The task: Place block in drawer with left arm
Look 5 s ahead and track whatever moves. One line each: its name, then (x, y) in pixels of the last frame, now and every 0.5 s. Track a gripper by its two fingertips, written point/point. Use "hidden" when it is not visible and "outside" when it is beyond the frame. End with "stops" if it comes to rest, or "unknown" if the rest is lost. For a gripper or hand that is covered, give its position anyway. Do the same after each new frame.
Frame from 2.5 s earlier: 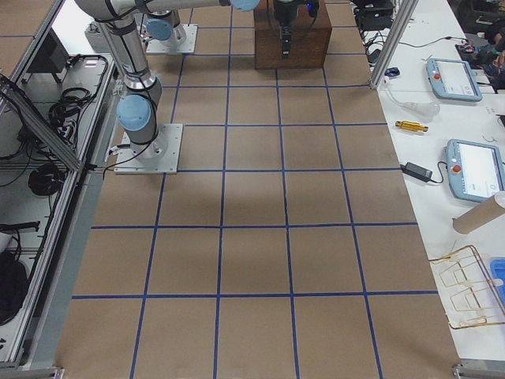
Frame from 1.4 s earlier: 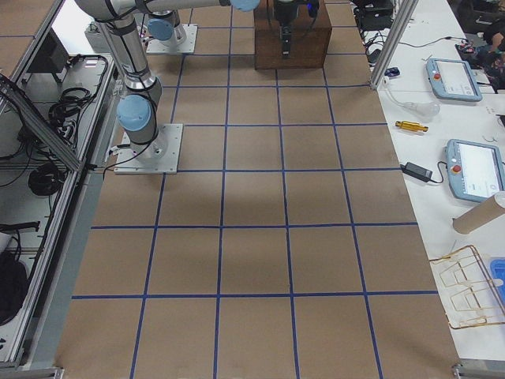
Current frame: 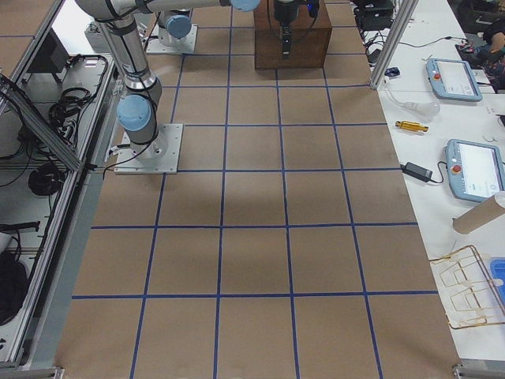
robot's left gripper: (253, 11)/(256, 12) (251, 16)/(254, 17) (250, 18)/(253, 18) (249, 20)/(252, 20) stops

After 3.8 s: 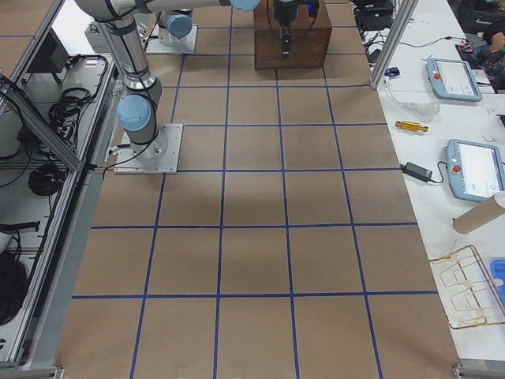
robot's left gripper: (249, 23)/(252, 23) (249, 22)/(251, 23) (248, 20)/(250, 22) (248, 19)/(250, 21) (248, 16)/(250, 18) (248, 14)/(250, 16) (247, 12)/(249, 14) (246, 10)/(249, 12) (246, 9)/(248, 11) (247, 7)/(249, 10) (249, 3)/(252, 5)

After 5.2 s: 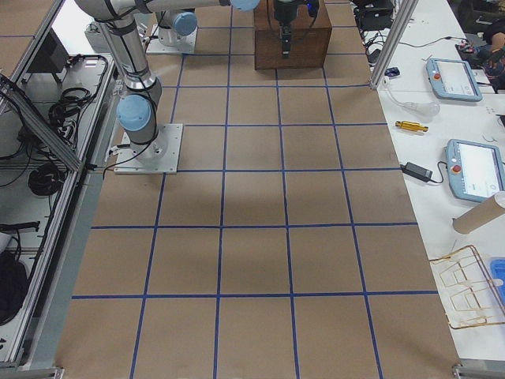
robot's left gripper: outside/(254, 3) outside outside outside/(261, 1) (275, 4)/(263, 4) (277, 10)/(264, 8) (279, 13)/(266, 12) (279, 17)/(266, 15) stops

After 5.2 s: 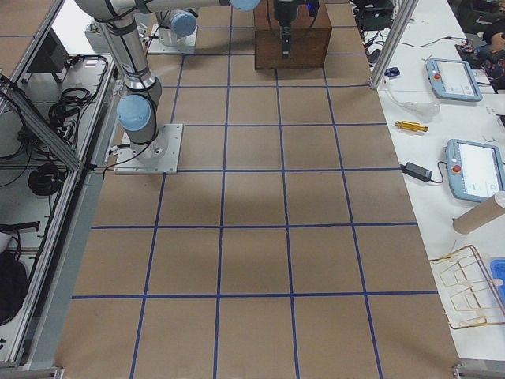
robot's left gripper: (277, 19)/(269, 17) (277, 11)/(270, 10) outside outside (267, 2)/outside (261, 7)/(253, 5) (260, 11)/(252, 9) (260, 13)/(251, 11) (260, 15)/(249, 12) (264, 11)/(249, 7) (266, 1)/outside

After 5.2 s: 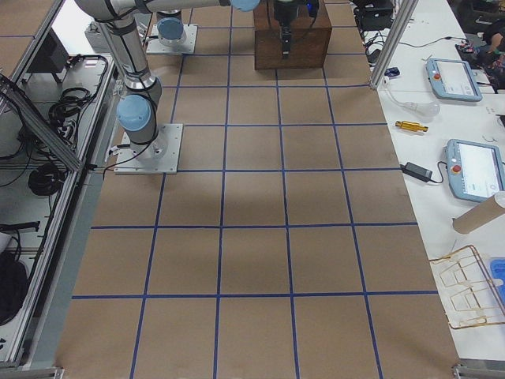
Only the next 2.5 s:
robot's left gripper: outside (263, 3)/(249, 4) (259, 2)/(250, 7) outside/(251, 2) outside/(247, 2) outside/(246, 2)

